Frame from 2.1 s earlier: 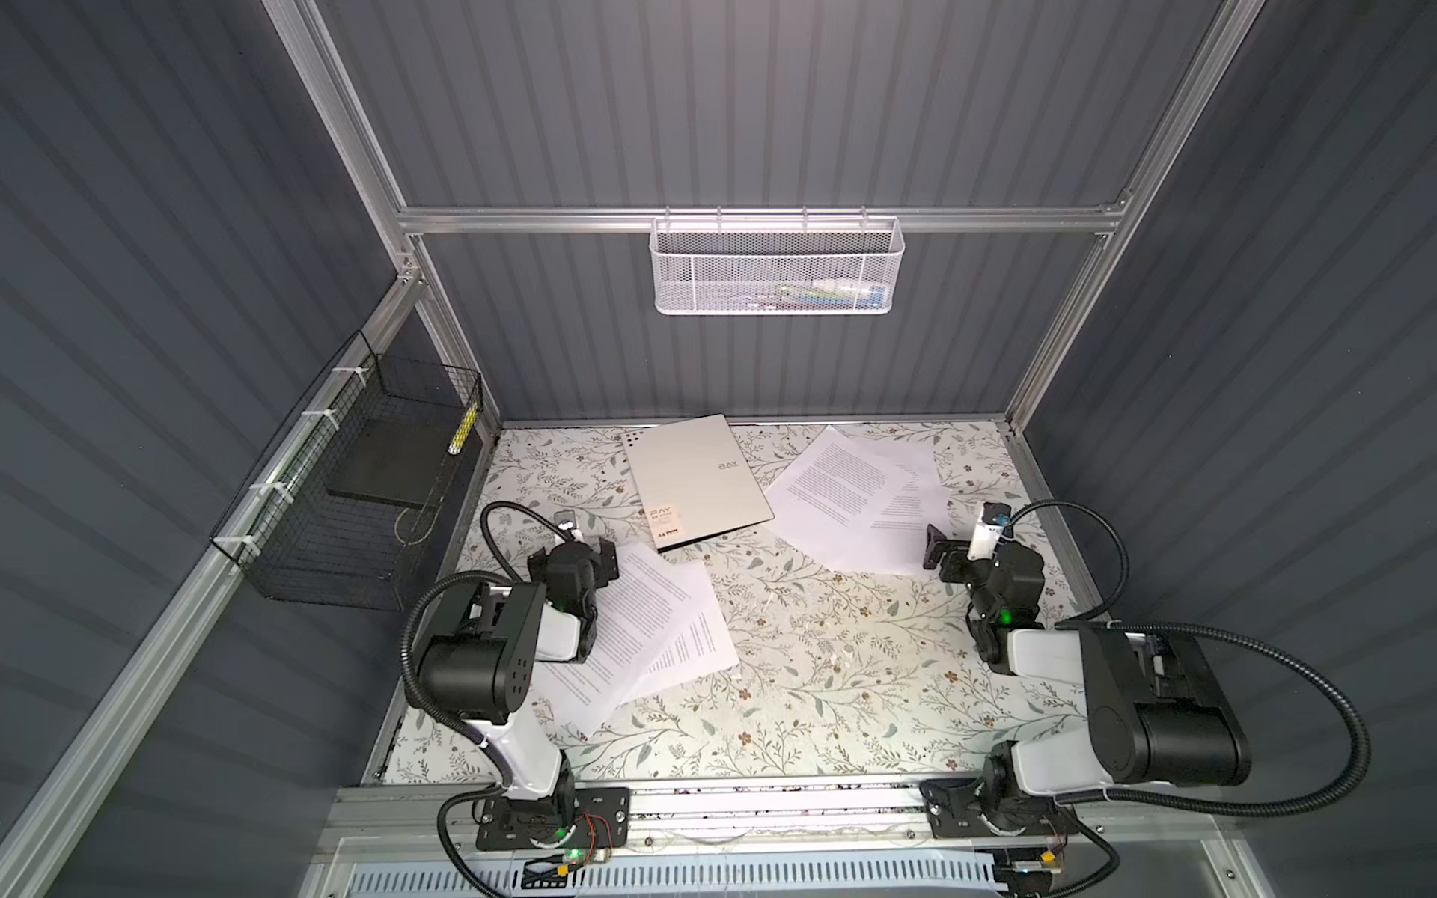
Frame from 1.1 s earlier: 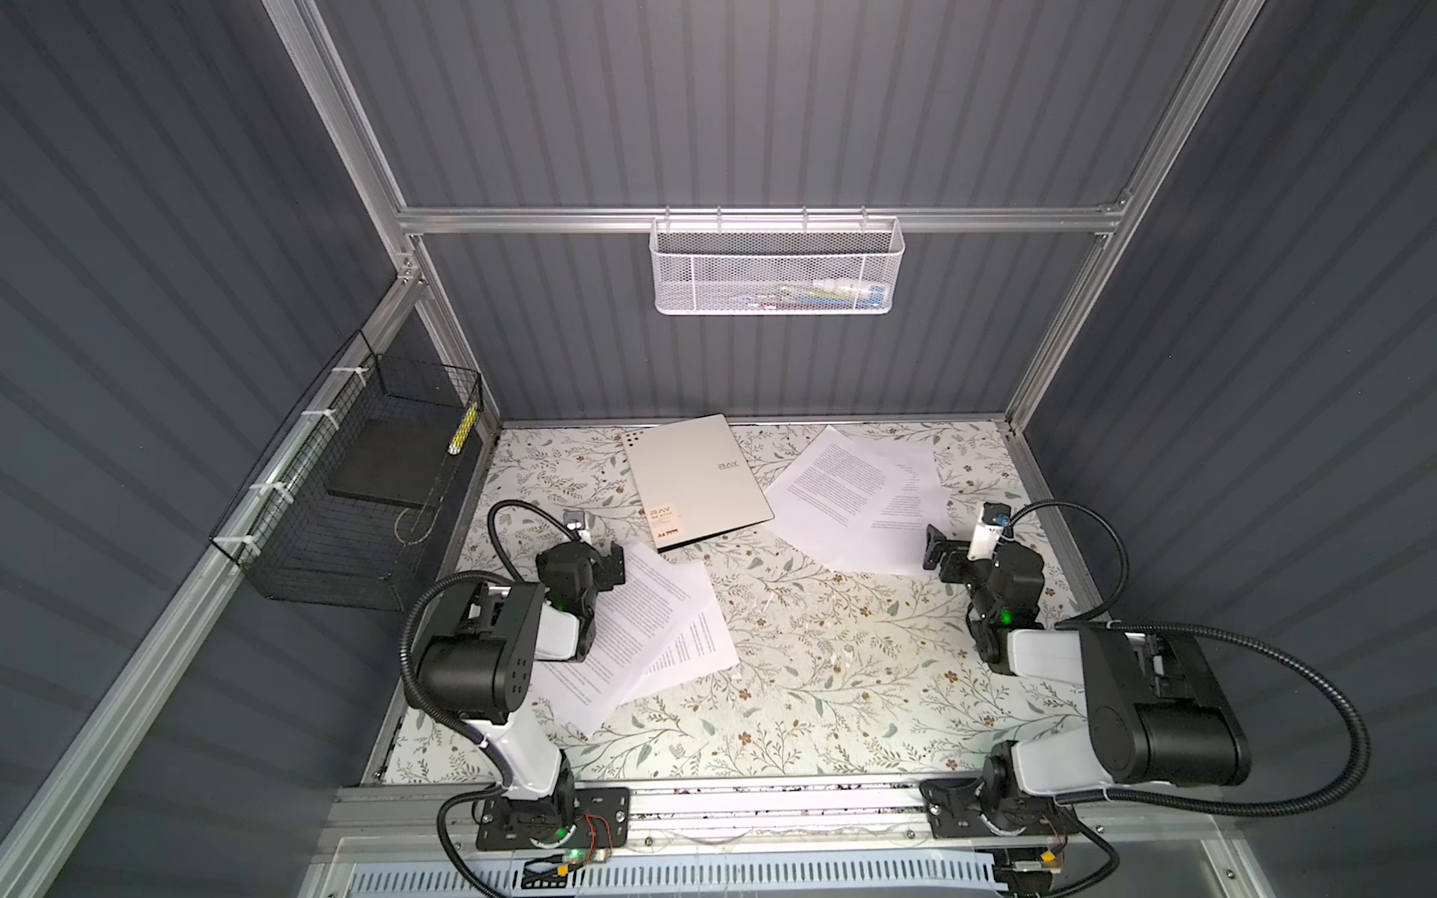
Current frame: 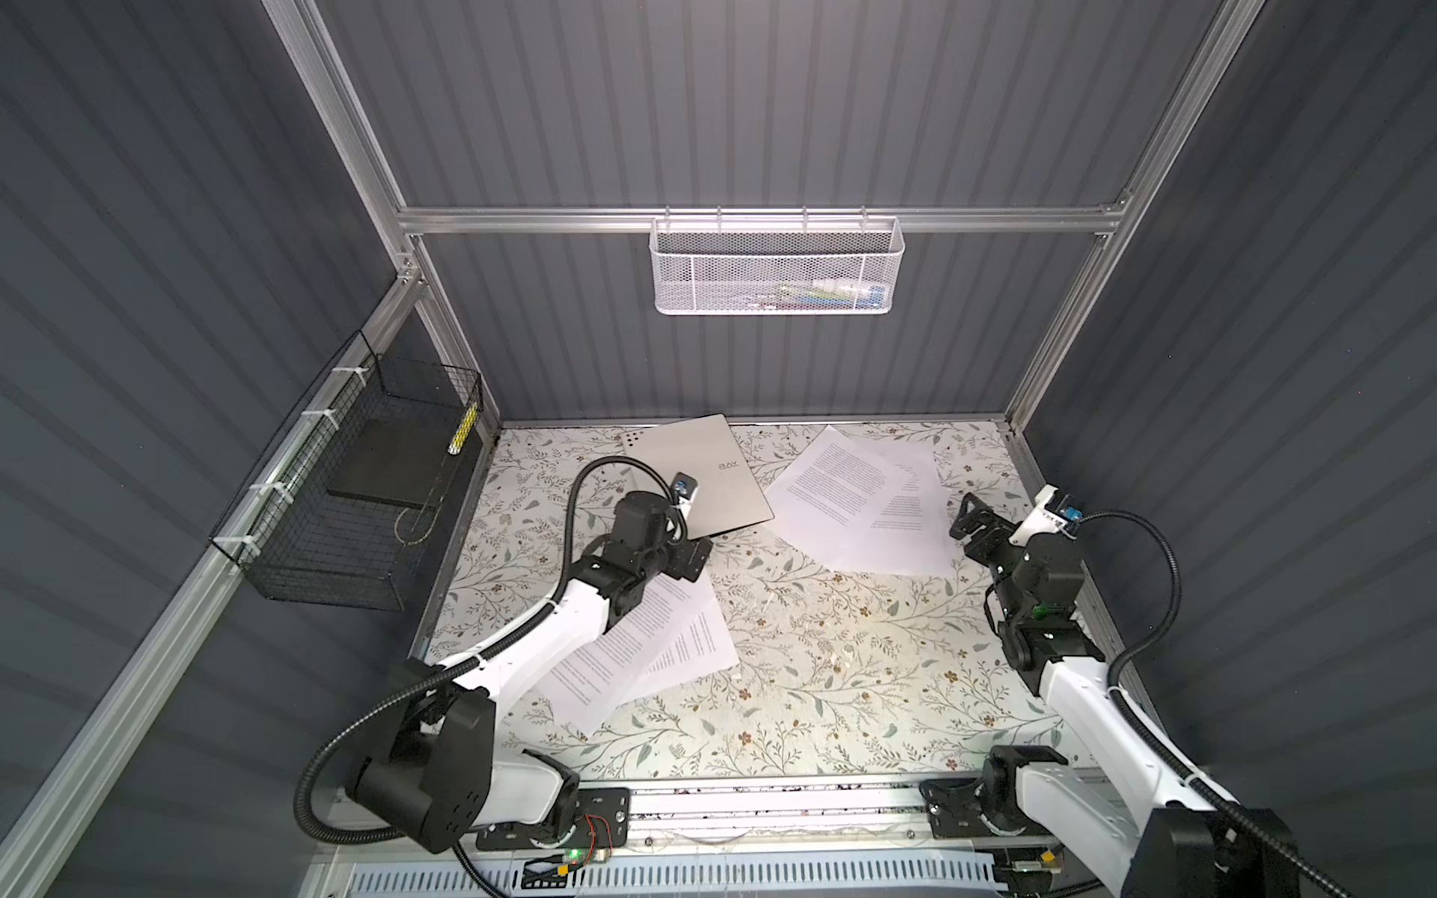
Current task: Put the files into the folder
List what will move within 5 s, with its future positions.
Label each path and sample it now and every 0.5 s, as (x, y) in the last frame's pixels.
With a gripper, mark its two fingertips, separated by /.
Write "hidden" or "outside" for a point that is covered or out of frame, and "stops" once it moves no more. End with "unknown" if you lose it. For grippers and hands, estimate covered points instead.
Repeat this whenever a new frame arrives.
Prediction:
beige folder with black interior: (698, 480) (698, 480) (698, 480) (698, 480) (689, 467) (680, 465) (678, 462) (658, 481) (624, 513) (613, 533) (681, 526)
printed paper sheet: (611, 626) (611, 626) (616, 621) (620, 615) (629, 602) (631, 599) (631, 599) (631, 599) (631, 599) (637, 597) (686, 589)
printed paper sheet: (626, 638) (626, 638) (635, 630) (640, 620) (642, 602) (642, 597) (642, 597) (642, 597) (642, 597) (648, 595) (699, 588)
printed paper sheet: (644, 635) (644, 635) (653, 623) (658, 608) (658, 590) (658, 586) (658, 586) (658, 586) (658, 586) (662, 587) (713, 585)
robot's left gripper: (654, 512)/(703, 537) (670, 537)/(697, 578) (668, 522)/(687, 558) (664, 509)/(683, 547) (664, 488)/(680, 525) (667, 459)/(680, 495) (677, 479)/(677, 479) (656, 475)/(657, 475) (589, 559)/(590, 559) (607, 593)/(608, 593) (661, 593)/(662, 593)
robot's right gripper: (968, 495)/(1016, 521) (920, 540)/(955, 566) (916, 540)/(949, 564) (915, 541)/(946, 564) (912, 546)/(942, 567) (910, 545)/(939, 567) (905, 549)/(932, 571) (900, 533)/(926, 555) (864, 539)/(891, 556) (864, 538)/(890, 554) (879, 545)/(909, 564)

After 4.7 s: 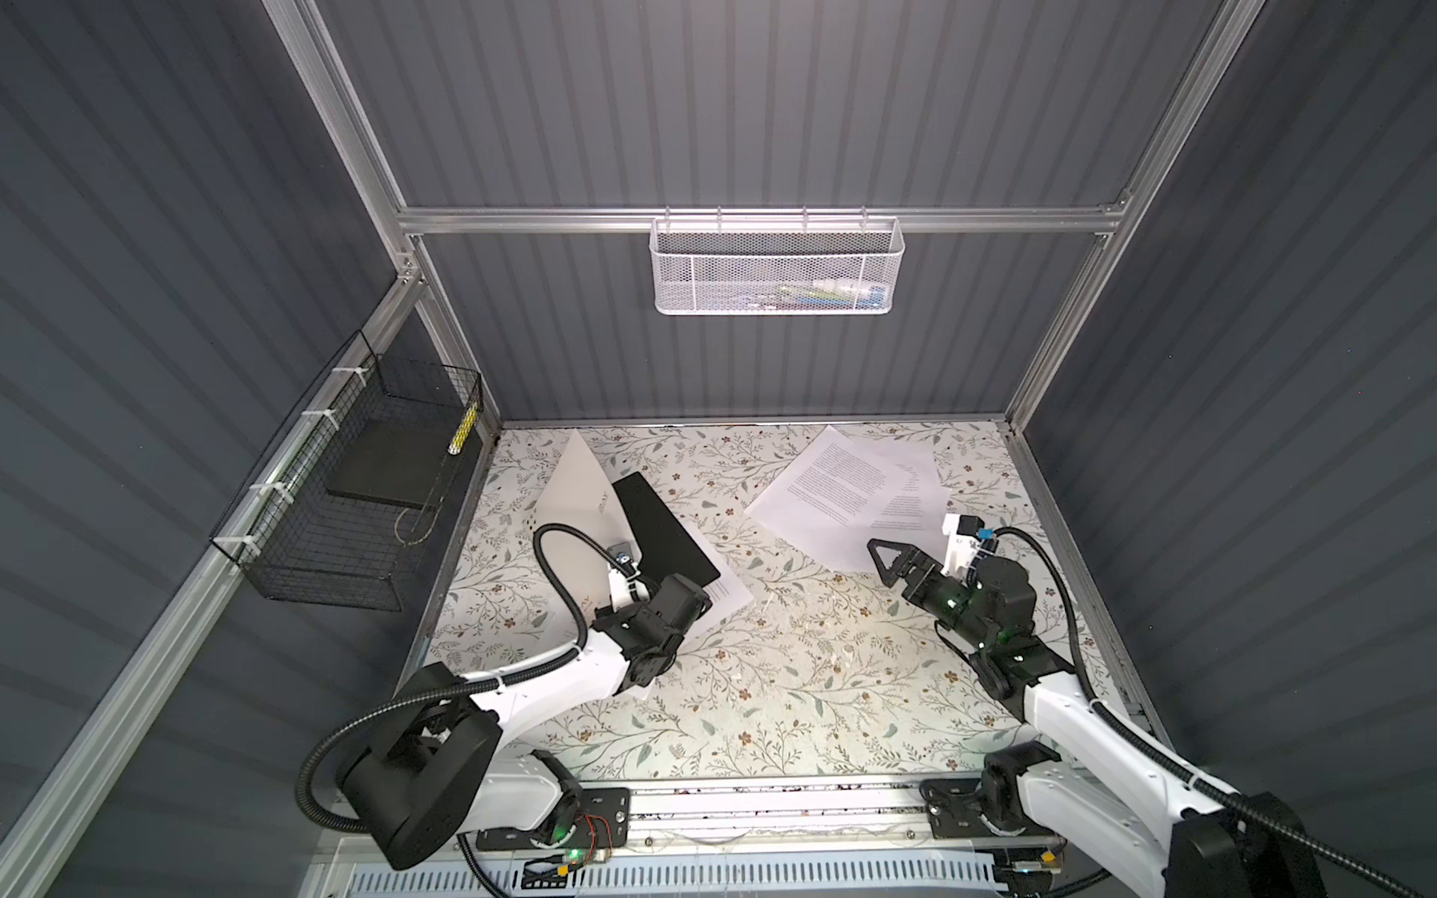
beige folder with black interior: (622, 534) (720, 520) (816, 541) (816, 546) (740, 565) (700, 577) (678, 585) stops
printed paper sheet: (642, 595) (716, 585) (811, 592) (851, 602) stops
printed paper sheet: (653, 593) (729, 585) (828, 587) (873, 592) stops
printed paper sheet: (667, 588) (744, 583) (855, 580) (916, 577) stops
printed paper sheet: (829, 494) (864, 484) (936, 480) (976, 480) stops
robot's left gripper: (621, 593)/(622, 593) (701, 585)/(702, 585) (798, 557)/(799, 557) (766, 549)/(766, 549) (674, 588)/(675, 588) (601, 629)/(643, 609) (540, 574)/(603, 537) (604, 567)/(660, 545) (601, 624)/(633, 584) stops
robot's right gripper: (870, 543)/(898, 560) (887, 545)/(918, 566) (901, 529)/(935, 552) (884, 535)/(919, 556) (845, 546)/(882, 562) (815, 554)/(852, 568) (801, 543)/(838, 555) (728, 562)/(759, 564) (682, 584)/(706, 584) (676, 597)/(689, 598) (676, 603)/(684, 604)

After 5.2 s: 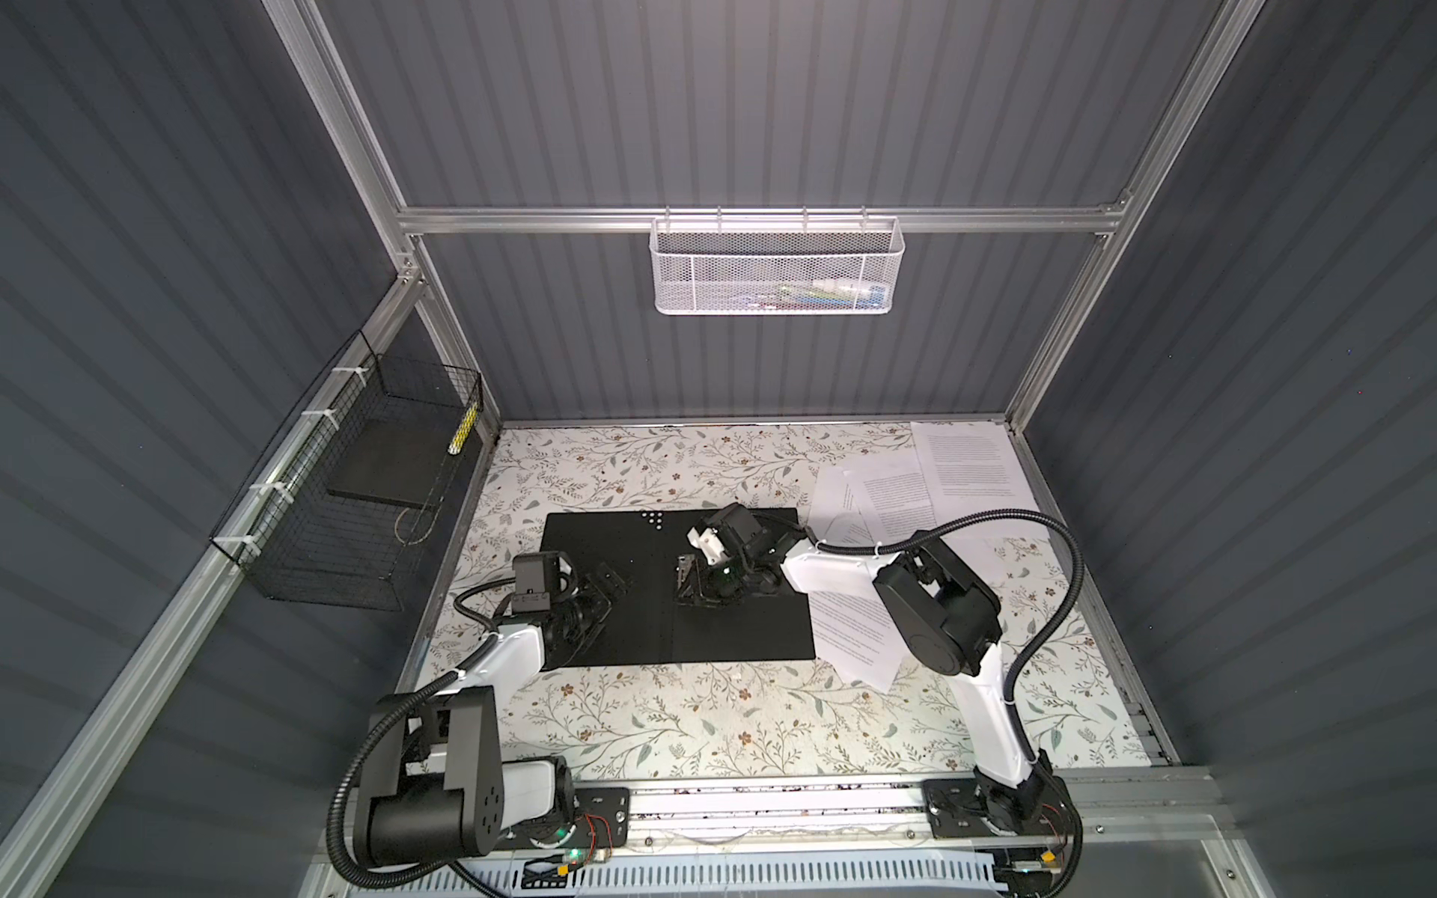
beige folder with black interior: (674, 586) (674, 586) (671, 584) (671, 584) (671, 593) (671, 595) (671, 595) (671, 595) (666, 591) (642, 579) (640, 598)
robot's left gripper: (603, 620)/(632, 581) (602, 621)/(632, 581) (595, 623)/(625, 582) (579, 626)/(613, 584) (570, 630)/(605, 587) (566, 632)/(601, 589) (612, 571)/(655, 541) (739, 618)/(790, 622) (727, 618)/(777, 621) (704, 600)/(752, 596) (698, 633)/(747, 631)
robot's right gripper: (674, 599)/(681, 600) (673, 601)/(678, 602) (675, 599)/(677, 600) (680, 601)/(681, 602) (672, 587)/(679, 589) (681, 571)/(697, 573) (730, 578)/(762, 579) (827, 582)/(868, 593) (867, 606)/(910, 632) (880, 623)/(922, 655) (883, 638)/(926, 674)

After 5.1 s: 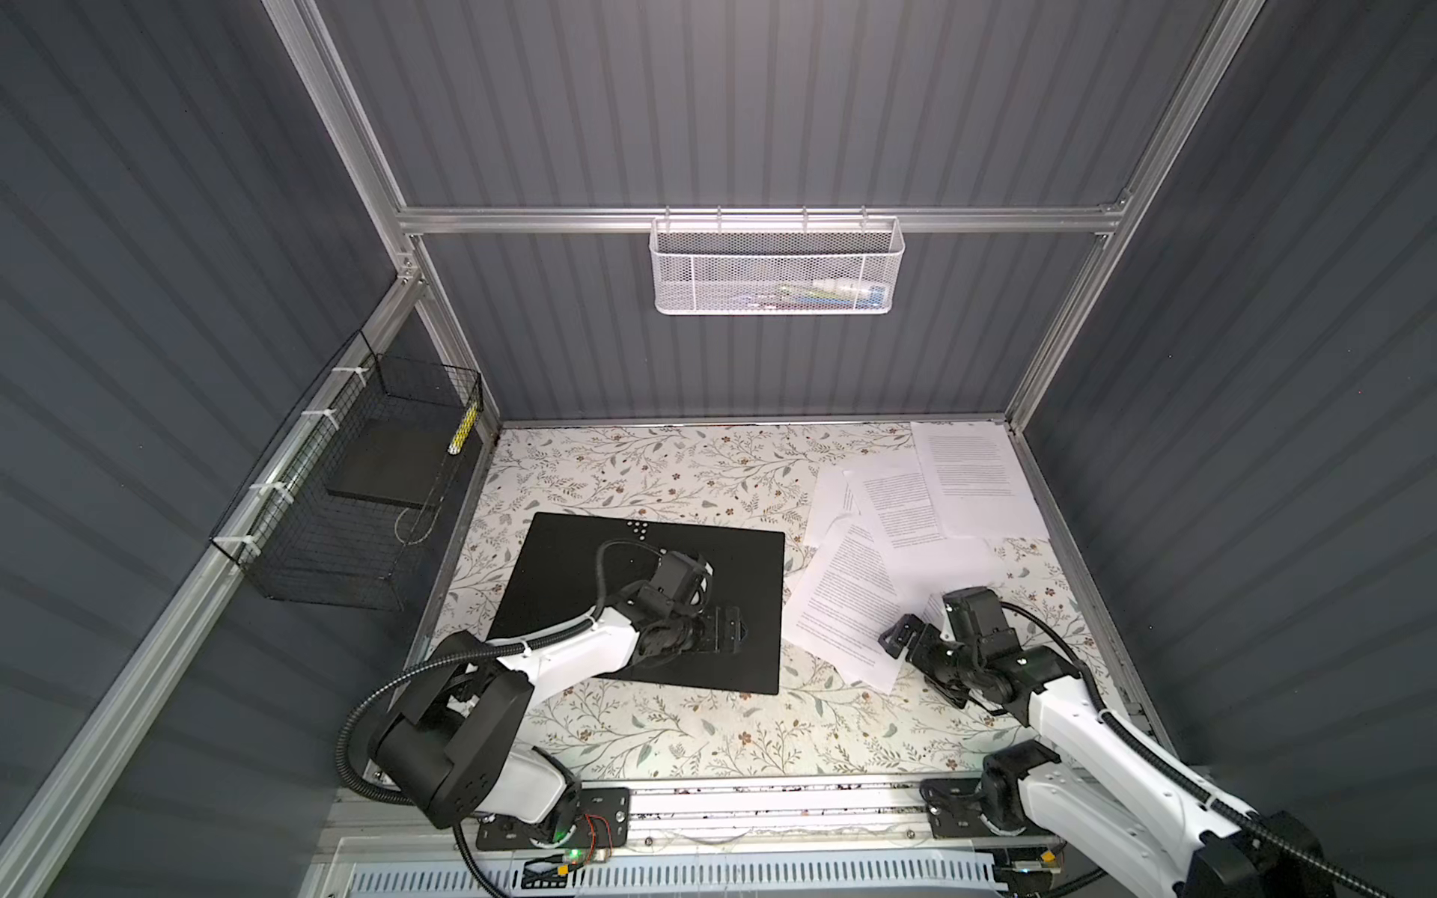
robot's left gripper: (698, 636)/(747, 634) (776, 607)/(823, 610) (813, 626)/(856, 627) stops
robot's right gripper: (882, 639)/(925, 675) (872, 634)/(911, 670) (865, 624)/(899, 660) (868, 627)/(905, 659) (862, 604)/(899, 631) (870, 621)/(906, 653) (872, 625)/(907, 661) (865, 614)/(897, 650) (871, 614)/(910, 648) (866, 610)/(904, 642) (865, 595)/(903, 627)

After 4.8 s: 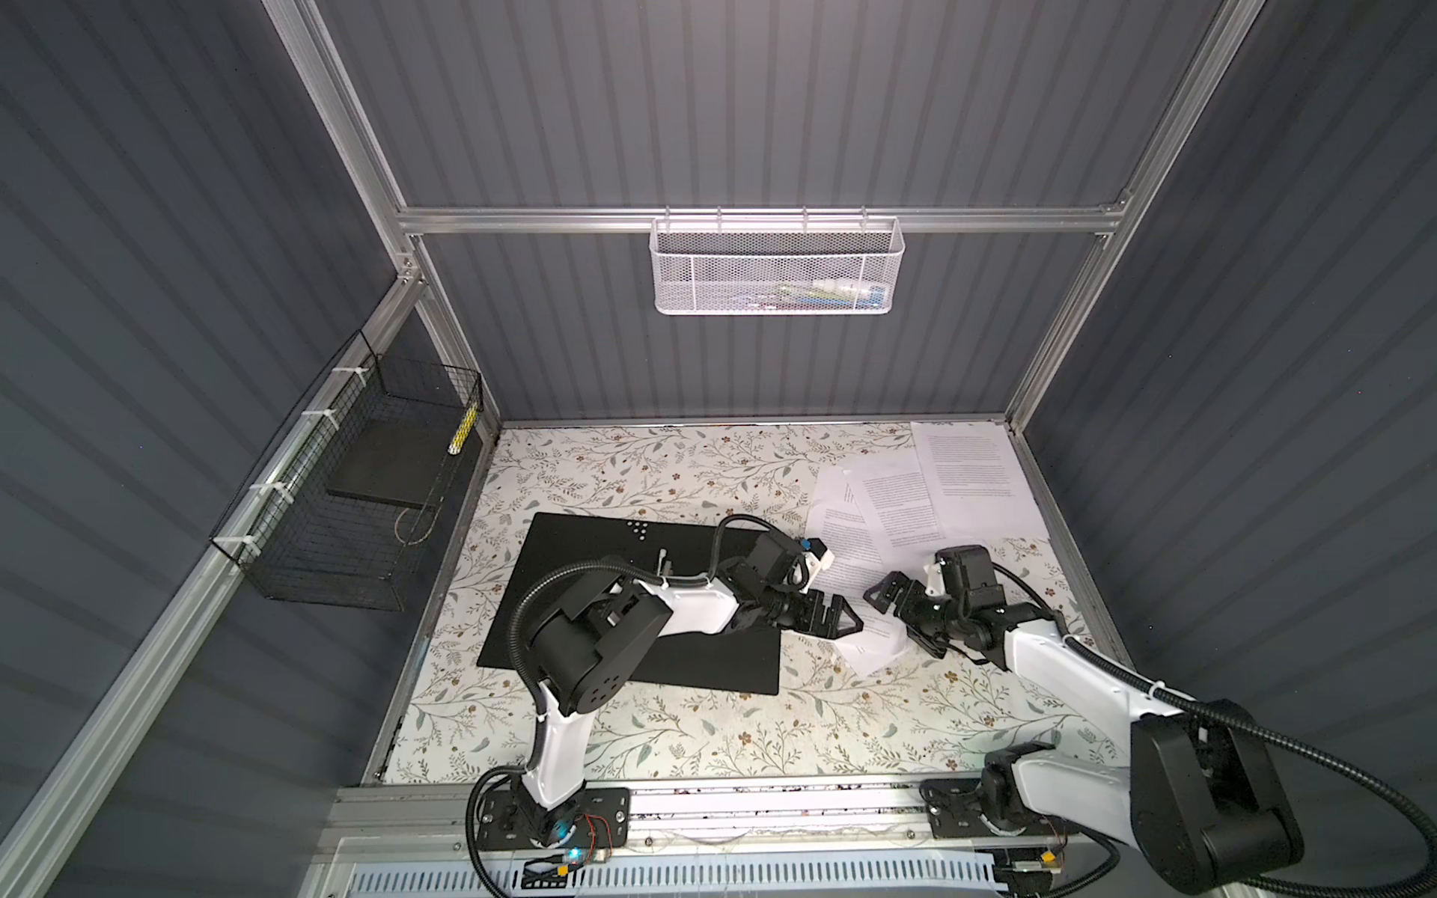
printed paper sheet: (862, 586) (862, 581) (861, 575) (860, 575) (870, 592) (849, 584) (794, 537) (740, 510) (725, 558) (731, 591) (731, 592)
robot's left gripper: (823, 623)/(861, 630) (823, 623)/(861, 630) (823, 623)/(861, 630) (823, 625)/(862, 630) (794, 565)/(841, 576) (707, 558)/(764, 582) (650, 570)/(709, 596) (615, 555)/(679, 573) (622, 556)/(685, 574) (631, 560)/(692, 580) (636, 561)/(696, 582)
robot's right gripper: (866, 595)/(904, 627) (866, 583)/(902, 612) (876, 580)/(899, 600) (890, 601)/(891, 602) (906, 616)/(908, 617) (879, 578)/(880, 579) (807, 501)/(808, 502) (750, 476)/(751, 477) (775, 610)/(777, 611) (771, 618)/(773, 619) (770, 623)/(772, 624)

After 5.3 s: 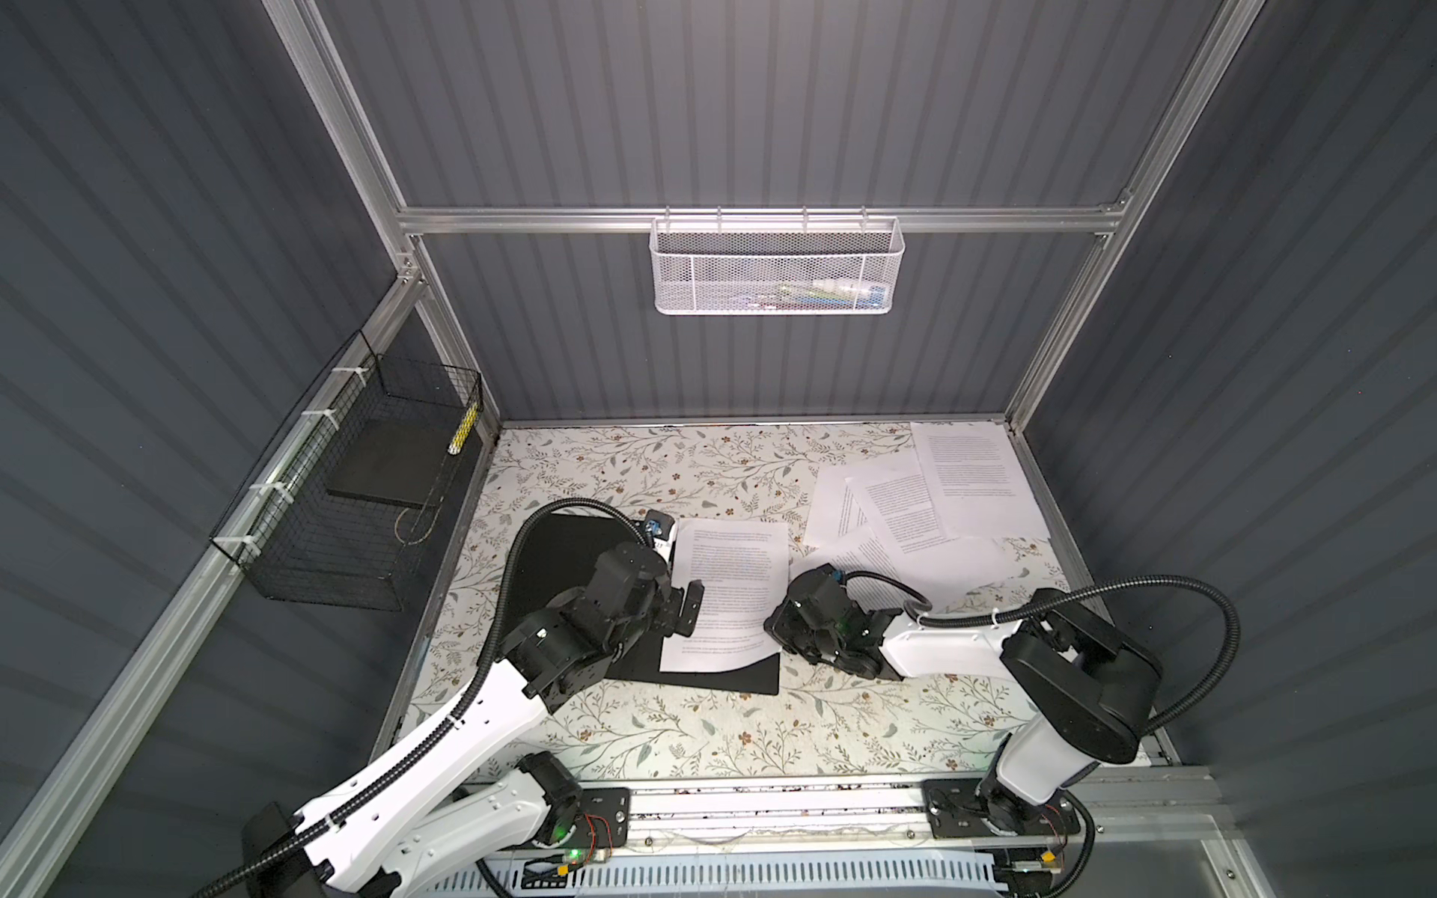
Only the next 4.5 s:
robot's right gripper: (765, 622)/(766, 623) (757, 624)/(758, 626) (754, 628)/(756, 629) (752, 631)/(754, 632) (752, 634)/(753, 636) (750, 634)/(752, 635) (744, 631)/(750, 639) (734, 622)/(753, 645) (729, 619)/(749, 641) (725, 610)/(759, 646)

